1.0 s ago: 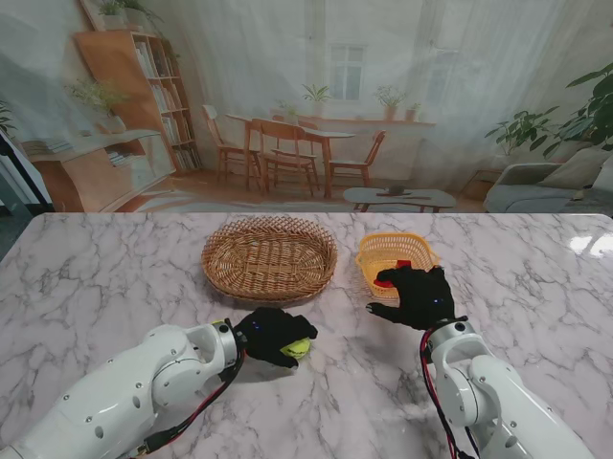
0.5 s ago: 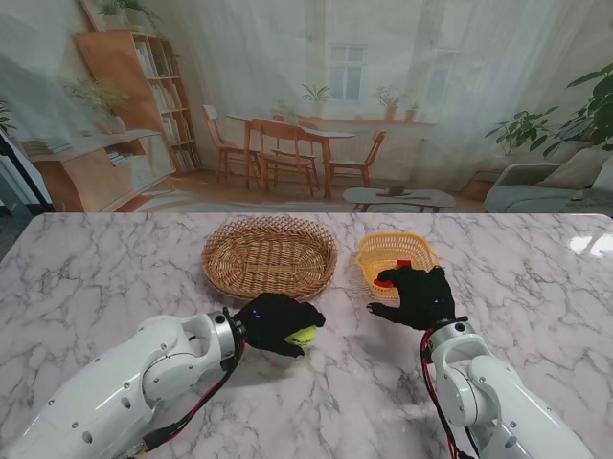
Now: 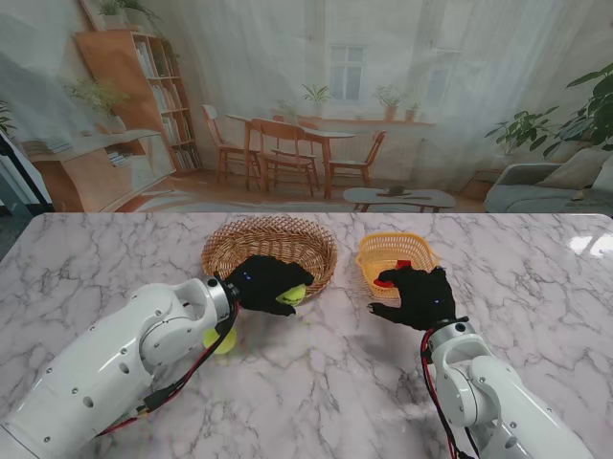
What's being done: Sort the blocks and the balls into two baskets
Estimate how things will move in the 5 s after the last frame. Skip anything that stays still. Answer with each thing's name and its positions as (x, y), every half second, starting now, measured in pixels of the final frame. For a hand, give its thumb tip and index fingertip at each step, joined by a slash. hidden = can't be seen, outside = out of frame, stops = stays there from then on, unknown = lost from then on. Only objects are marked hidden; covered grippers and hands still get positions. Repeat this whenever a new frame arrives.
yellow tennis ball: (290, 290) (284, 252) (286, 256) (284, 266) (273, 270) (270, 278) stops
left black robot hand: (292, 312)/(310, 282) (288, 275)/(302, 245) (291, 274)/(302, 249) (293, 272)/(305, 241) (293, 266)/(305, 232) (271, 281)/(285, 250) (239, 313)/(254, 279) (230, 340)/(245, 304) (231, 356)/(247, 318) (232, 361)/(248, 324) (230, 360)/(245, 327)

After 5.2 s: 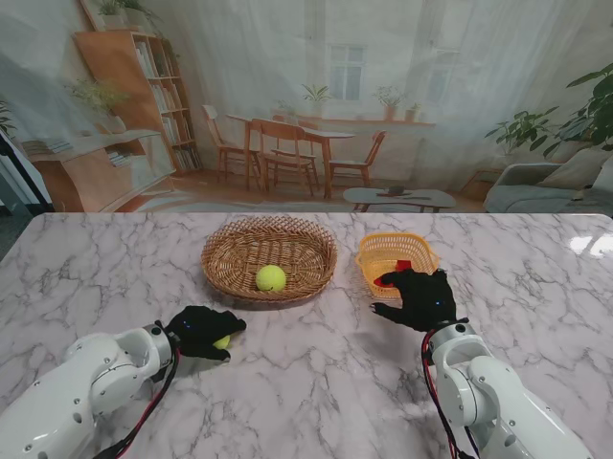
yellow tennis ball: (216, 336) (213, 305) (211, 273) (224, 256) (240, 248) (246, 244) stops
left black robot hand: (228, 359)/(243, 327) (227, 327)/(240, 297) (226, 295)/(238, 266) (237, 275)/(245, 251) (253, 265)/(259, 242) (258, 255)/(266, 226) (262, 246)/(270, 210) (272, 241)/(279, 206) (289, 274)/(292, 240) (289, 290)/(291, 260) (289, 290)/(292, 262)
right black robot hand: (372, 307)/(381, 279) (372, 307)/(381, 279) (372, 307)/(381, 279) (372, 307)/(380, 280) (372, 307)/(381, 280) (373, 307)/(382, 280) (372, 306)/(381, 279) (365, 304)/(373, 277) (332, 281)/(334, 251) (331, 292)/(333, 265) (337, 291)/(339, 266)

